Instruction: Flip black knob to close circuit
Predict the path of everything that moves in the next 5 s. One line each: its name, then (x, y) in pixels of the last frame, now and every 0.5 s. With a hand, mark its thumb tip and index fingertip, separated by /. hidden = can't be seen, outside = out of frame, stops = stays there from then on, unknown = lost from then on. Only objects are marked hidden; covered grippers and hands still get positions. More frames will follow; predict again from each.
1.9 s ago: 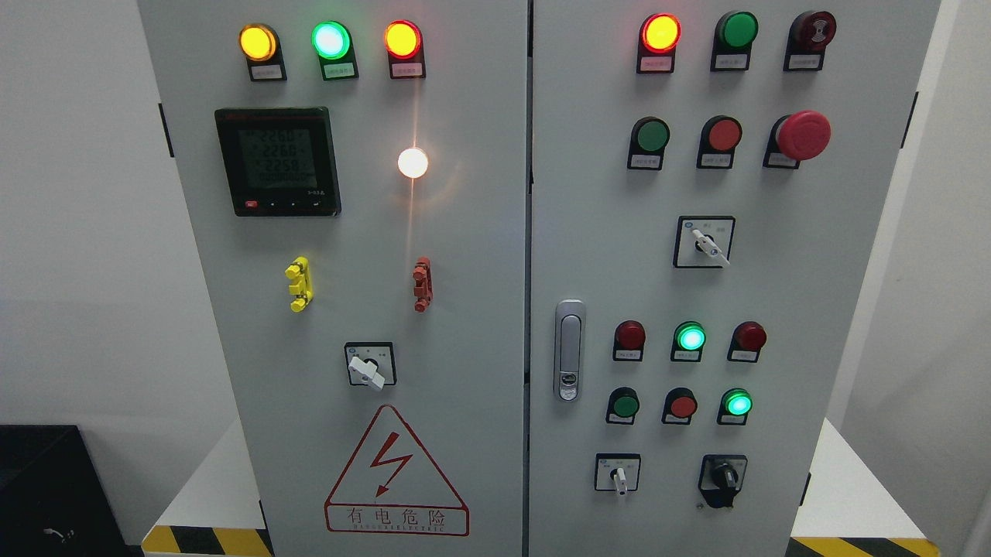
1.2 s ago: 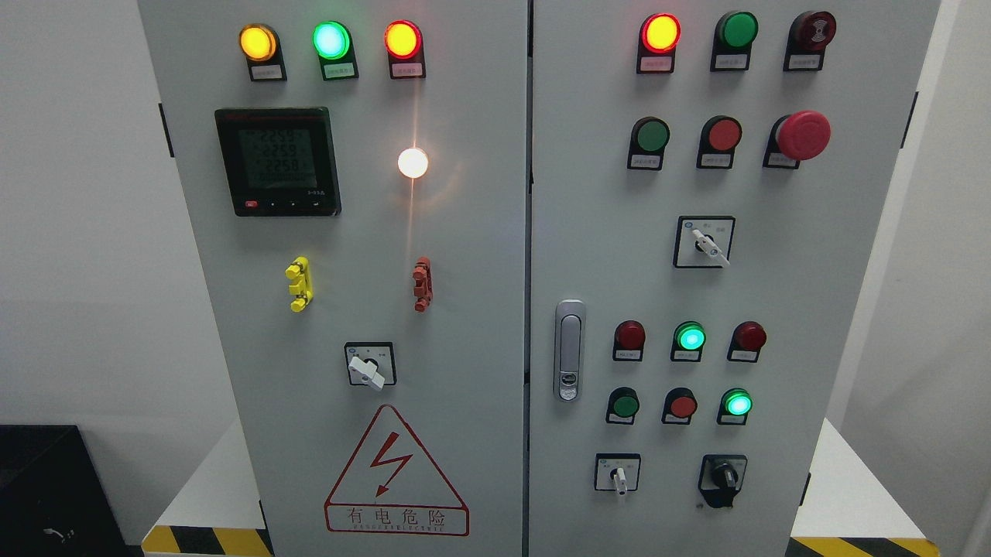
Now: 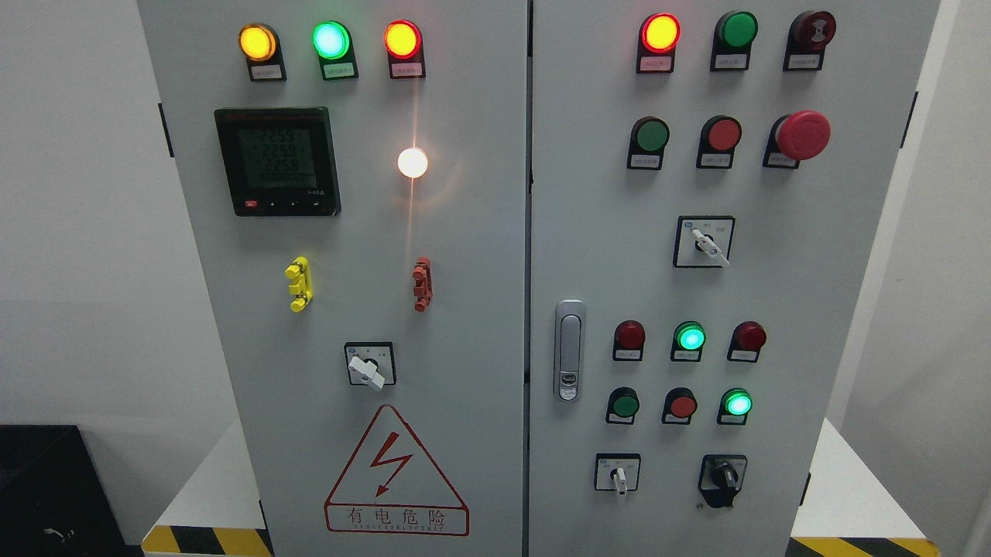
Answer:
right robot hand: outside outside outside outside outside outside outside (687, 547)/(746, 547) (699, 513)/(762, 521) (710, 500)/(770, 507) (710, 496)/(771, 499)

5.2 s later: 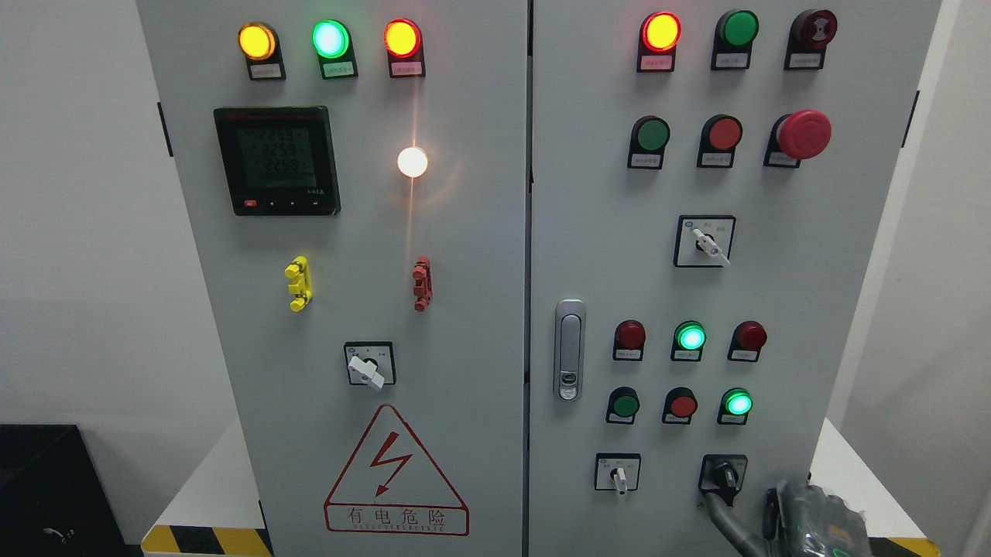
right robot hand: (709, 495)/(771, 497) (709, 495)/(771, 497) (714, 497)/(776, 498) (719, 498)/(781, 498) (723, 498)/(785, 496) (725, 498)/(787, 494) (726, 497)/(788, 491) (726, 497)/(788, 490) (722, 496)/(784, 492) (713, 494)/(775, 495) (697, 501)/(753, 535)

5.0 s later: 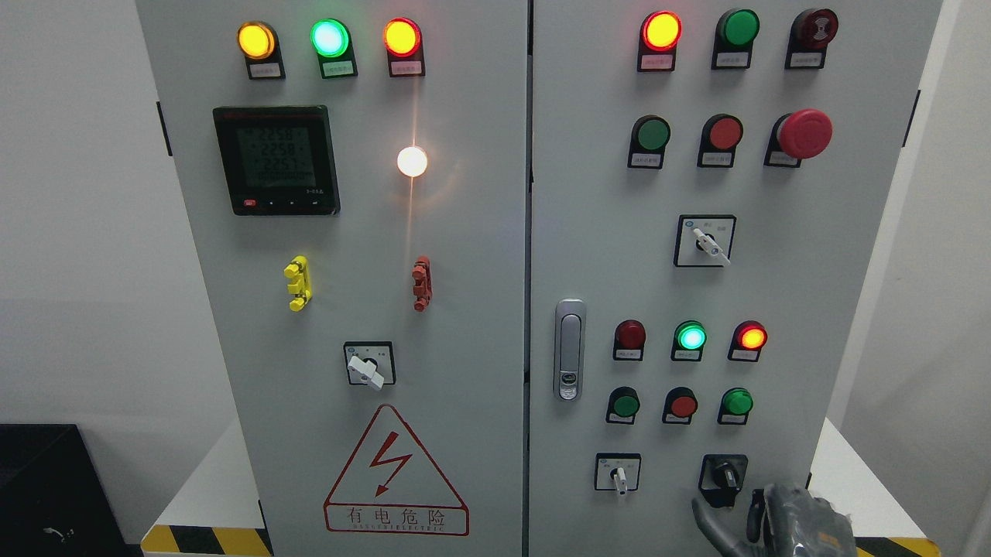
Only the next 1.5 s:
right robot hand: (697, 501)/(753, 535) (701, 520)/(753, 548) (714, 540)/(729, 534) (754, 540)/(790, 554)

